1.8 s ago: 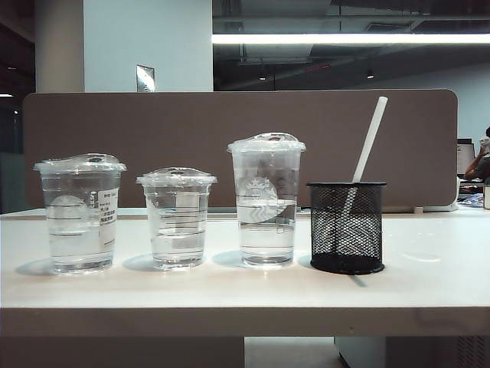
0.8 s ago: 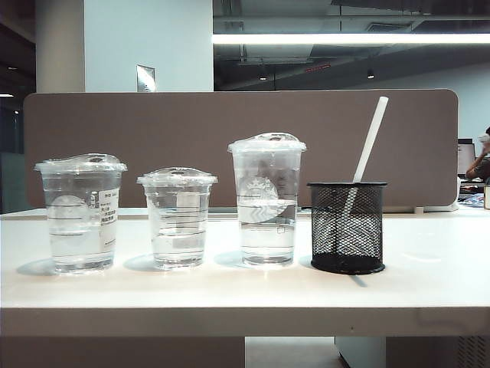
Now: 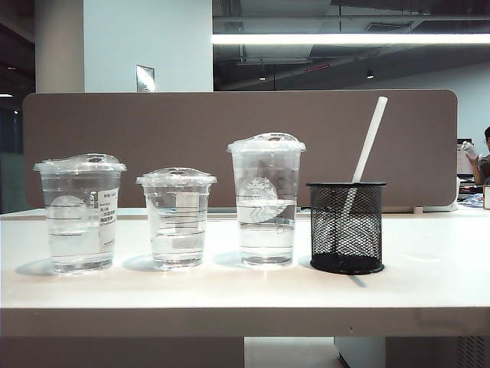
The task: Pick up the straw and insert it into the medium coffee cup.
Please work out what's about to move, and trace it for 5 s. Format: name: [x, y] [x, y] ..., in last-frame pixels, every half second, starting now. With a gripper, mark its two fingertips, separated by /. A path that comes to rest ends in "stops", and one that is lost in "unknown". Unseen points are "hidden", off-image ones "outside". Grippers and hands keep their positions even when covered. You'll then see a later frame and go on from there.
white straw: [356, 179] [356, 179] [356, 179] [356, 179] [356, 179] [356, 179] [356, 179] [348, 179] [341, 179] [335, 179] [336, 179]
robot's right gripper: outside outside outside outside outside outside [441, 167]/[458, 170] [375, 137]/[402, 144] [351, 155]/[376, 161] [336, 142]/[360, 150] [326, 158]/[349, 164]

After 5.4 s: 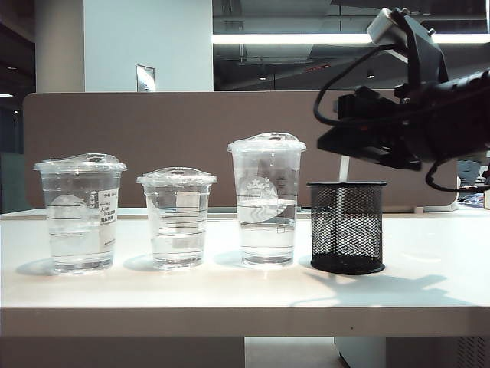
white straw: [343, 179] [335, 179] [334, 144] [330, 52] [230, 28] [131, 39] [106, 60] [99, 78] [98, 117] [96, 160] [95, 180]
black mesh pen holder: [347, 228] [335, 227] [332, 225] stops
robot's right gripper: [319, 144]/[334, 148] [326, 145]/[327, 145] [329, 114]/[329, 114] [329, 7]/[330, 7] outside outside outside [89, 13]/[90, 13] [85, 49]/[87, 49] [41, 74]/[109, 87] outside

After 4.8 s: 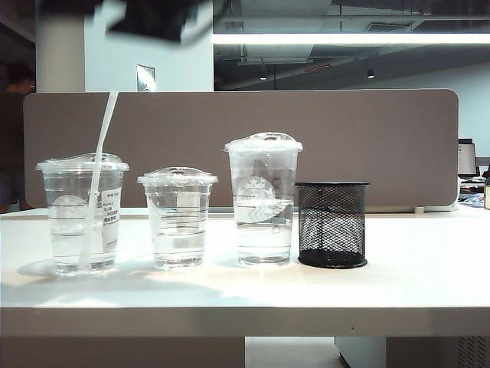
robot's left gripper: outside outside outside [52, 41]/[52, 41] [51, 134]/[51, 134] [33, 167]/[33, 167] [19, 141]/[19, 141] outside outside stops
robot's right gripper: [47, 1]/[111, 21] outside outside outside [460, 4]/[460, 5] [450, 134]/[451, 134] [454, 151]/[454, 151] [454, 151]/[454, 151] [454, 151]/[454, 151] [455, 148]/[455, 148] outside

